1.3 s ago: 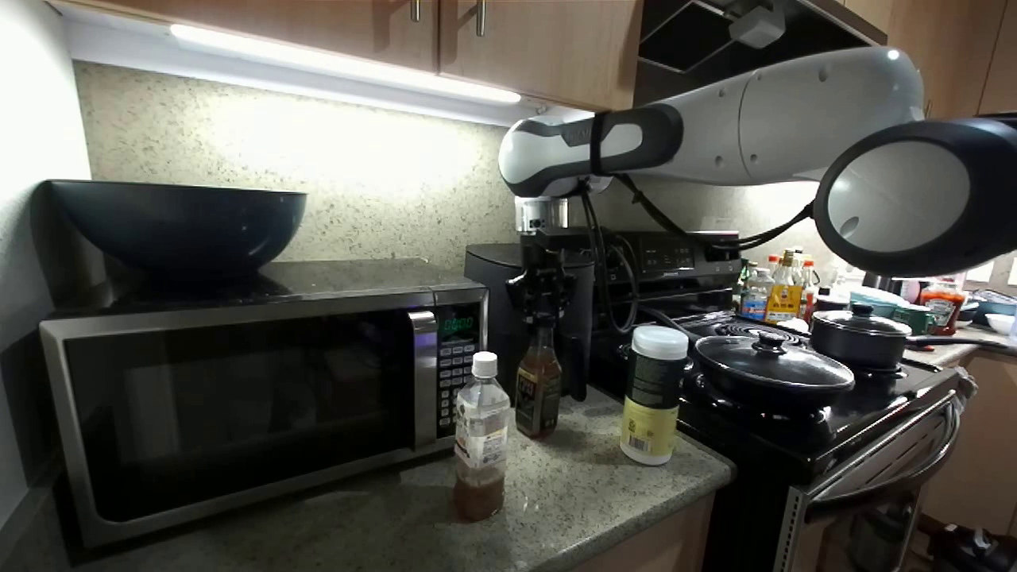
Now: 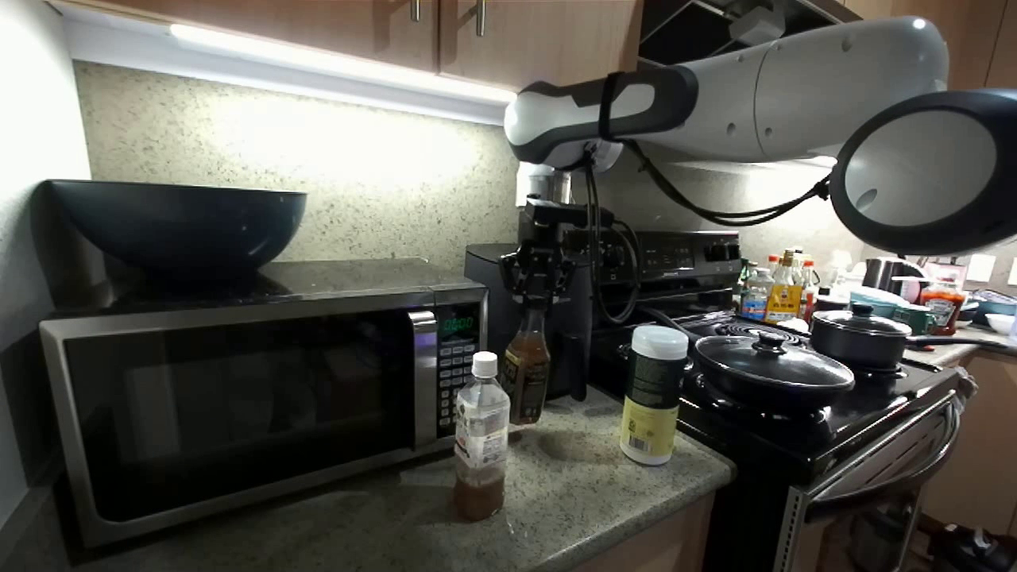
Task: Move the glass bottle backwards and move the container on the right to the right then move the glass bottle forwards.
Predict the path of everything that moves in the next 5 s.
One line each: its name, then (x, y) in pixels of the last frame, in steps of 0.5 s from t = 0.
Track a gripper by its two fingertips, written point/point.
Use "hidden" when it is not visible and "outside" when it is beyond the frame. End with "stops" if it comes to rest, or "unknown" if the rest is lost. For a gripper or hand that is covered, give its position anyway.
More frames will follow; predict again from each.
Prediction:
glass bottle of brown sauce: (526, 370) (529, 381) (533, 392) (536, 402) (536, 406) (538, 400) (550, 406) (566, 419) (577, 426) stops
gripper: (547, 317)/(525, 318) (547, 324)/(525, 325) (547, 335)/(525, 338) (552, 341)/(529, 344) (552, 346)/(528, 350) (553, 345)/(530, 348) (570, 349)/(546, 352) (589, 359)/(564, 361) (601, 365)/(575, 367) (616, 352)/(567, 355) (621, 330)/(566, 332)

